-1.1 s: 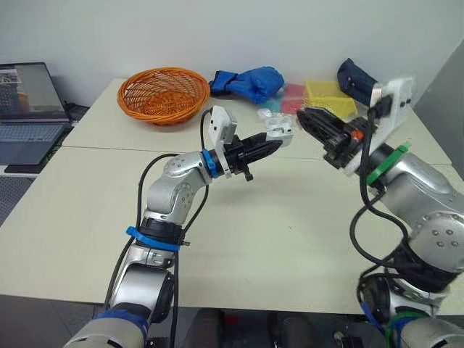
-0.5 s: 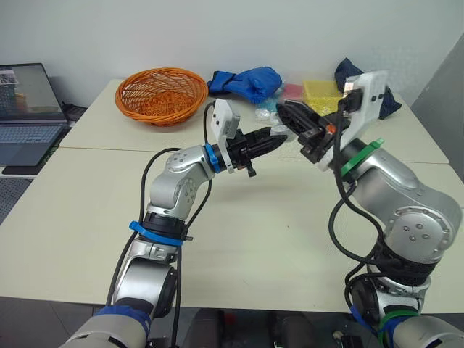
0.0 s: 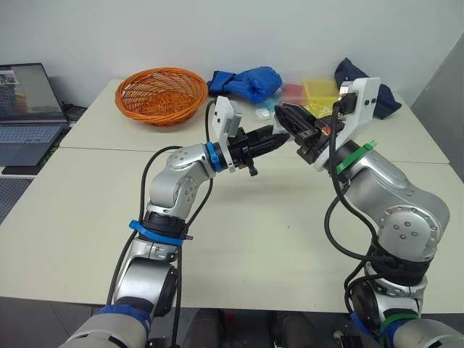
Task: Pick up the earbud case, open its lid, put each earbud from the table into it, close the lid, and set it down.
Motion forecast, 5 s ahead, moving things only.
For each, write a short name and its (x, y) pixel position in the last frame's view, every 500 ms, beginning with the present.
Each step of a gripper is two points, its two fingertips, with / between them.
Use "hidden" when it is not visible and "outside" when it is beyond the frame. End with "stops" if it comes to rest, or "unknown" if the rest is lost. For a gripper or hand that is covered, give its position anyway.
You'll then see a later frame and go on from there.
white earbud case: (286, 127) (287, 127) (288, 126) (289, 125) (289, 125) (291, 124) (292, 123) (294, 123) (298, 132) (303, 144) (306, 150)
white earbud: hidden hidden hidden hidden hidden hidden hidden (289, 120) (292, 129) (297, 142) hidden
left gripper: (291, 135)/(283, 127) (291, 135)/(284, 127) (292, 134)/(285, 127) (293, 134)/(286, 126) (294, 133)/(286, 125) (295, 133)/(288, 125) (296, 133)/(289, 124) (298, 132)/(290, 123) (301, 142)/(294, 132) (305, 154)/(299, 143) (307, 160)/(302, 148)
right gripper: (275, 107)/(281, 104) (275, 111)/(281, 108) (276, 113)/(283, 110) (277, 112)/(284, 109) (278, 112)/(284, 109) (278, 104)/(286, 101) (279, 95)/(289, 92) (280, 86)/(292, 82) (291, 96)/(299, 92) (303, 111)/(307, 107) (302, 124)/(303, 121)

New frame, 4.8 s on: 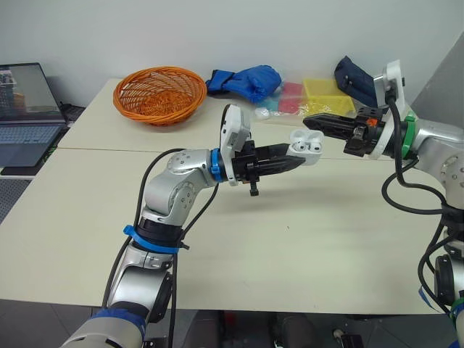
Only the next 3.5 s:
white earbud case: (305, 148) (307, 150) (307, 140) (300, 143) (276, 157) (263, 173) (255, 188) (246, 204)
left gripper: (306, 159)/(301, 147) (308, 159)/(303, 146) (308, 149)/(302, 138) (303, 149)/(296, 140) (277, 162)/(272, 154) (249, 173)/(242, 160) (220, 183)/(210, 165) (192, 194)/(179, 170)
right gripper: (303, 121)/(305, 118) (301, 122)/(303, 119) (304, 94)/(307, 91) (297, 116)/(300, 113) (310, 164)/(319, 145) (317, 189)/(328, 164) (321, 206)/(333, 179) (326, 223)/(337, 194)

